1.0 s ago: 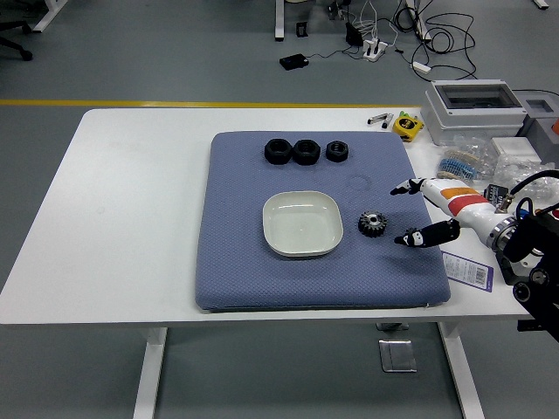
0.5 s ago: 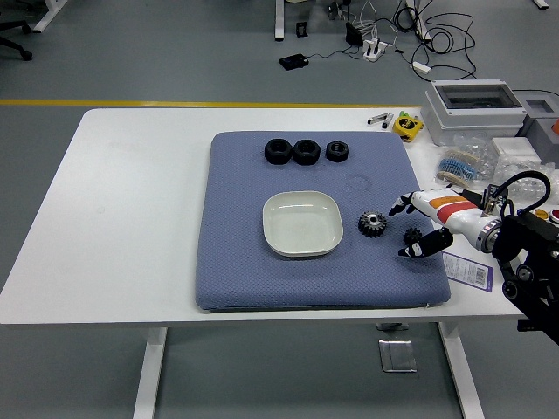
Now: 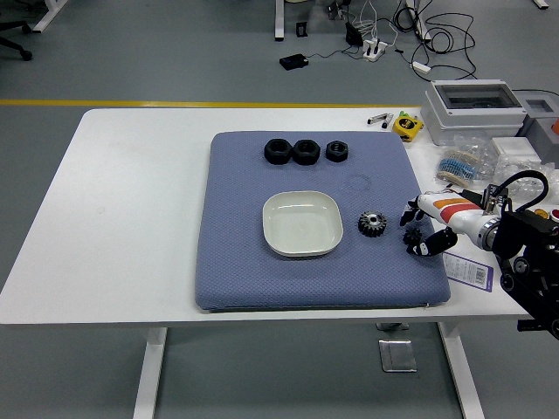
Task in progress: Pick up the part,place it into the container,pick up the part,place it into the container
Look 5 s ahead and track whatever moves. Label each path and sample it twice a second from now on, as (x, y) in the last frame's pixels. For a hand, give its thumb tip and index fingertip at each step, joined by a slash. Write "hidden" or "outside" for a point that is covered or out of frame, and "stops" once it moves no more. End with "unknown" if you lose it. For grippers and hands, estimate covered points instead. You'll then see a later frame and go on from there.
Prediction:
small black gear: (412, 236) (412, 236) (413, 236) (417, 232) (411, 219) (358, 212) (300, 210) (281, 230) stops
five-fingered robot hand: (409, 250)/(401, 223) (408, 251)/(401, 228) (410, 250)/(405, 233) (413, 245)/(409, 231) (406, 232)/(402, 218) (356, 226)/(348, 210) (300, 223)/(290, 209) (302, 235)/(283, 177) (359, 223)/(346, 175) (372, 244)/(363, 203) (369, 241)/(366, 215)

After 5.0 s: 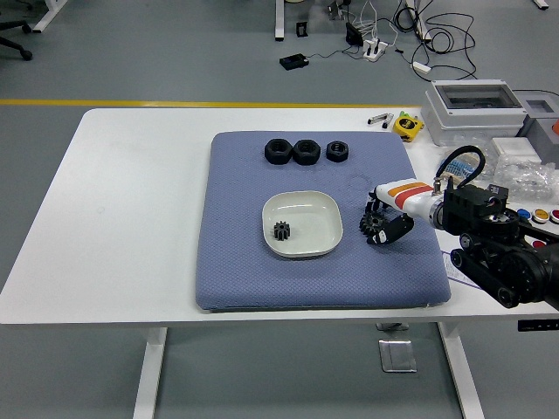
large black gear: (373, 223) (376, 224) (362, 212) (328, 206) (311, 223) (310, 236) stops
five-fingered robot hand: (369, 241)/(366, 215) (372, 237)/(372, 215) (356, 224)/(358, 202) (323, 220)/(324, 195) (307, 230)/(303, 192) (310, 218)/(310, 153) (343, 167)/(357, 120) (414, 133)/(408, 121) (463, 146)/(436, 149) (469, 153)/(443, 153) (472, 152)/(445, 152)

